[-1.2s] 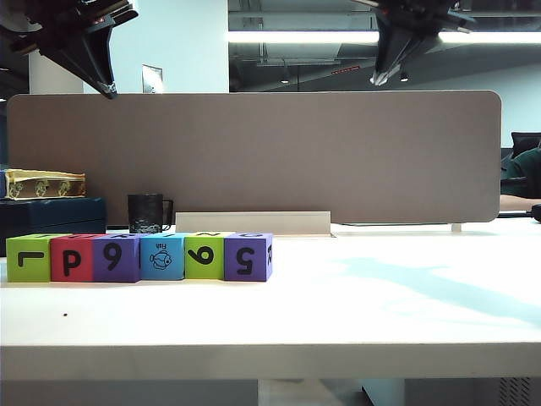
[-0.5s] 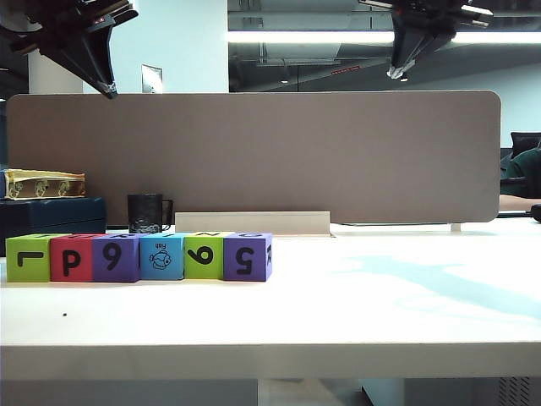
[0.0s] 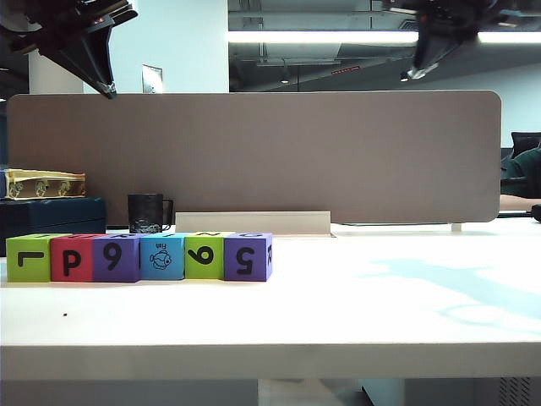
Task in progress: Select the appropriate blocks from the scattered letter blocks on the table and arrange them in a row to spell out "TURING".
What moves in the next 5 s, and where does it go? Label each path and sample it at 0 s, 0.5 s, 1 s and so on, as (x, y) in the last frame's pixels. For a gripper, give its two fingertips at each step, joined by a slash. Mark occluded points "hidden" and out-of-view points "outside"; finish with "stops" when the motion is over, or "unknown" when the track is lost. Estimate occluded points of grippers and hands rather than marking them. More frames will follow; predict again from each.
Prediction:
robot's right gripper: (416, 76)/(417, 76) (486, 90)/(487, 90) (535, 122)/(536, 122) outside outside outside outside outside outside outside outside

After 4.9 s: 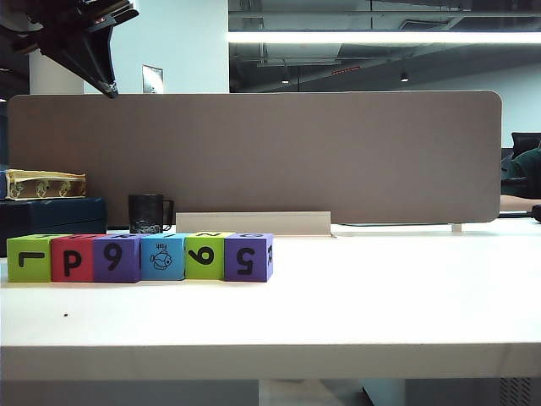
robot's left gripper: (114, 97)/(114, 97) (114, 97)/(114, 97) (114, 97)/(114, 97) (114, 97)/(114, 97) (108, 52)/(109, 52) outside outside outside outside outside outside

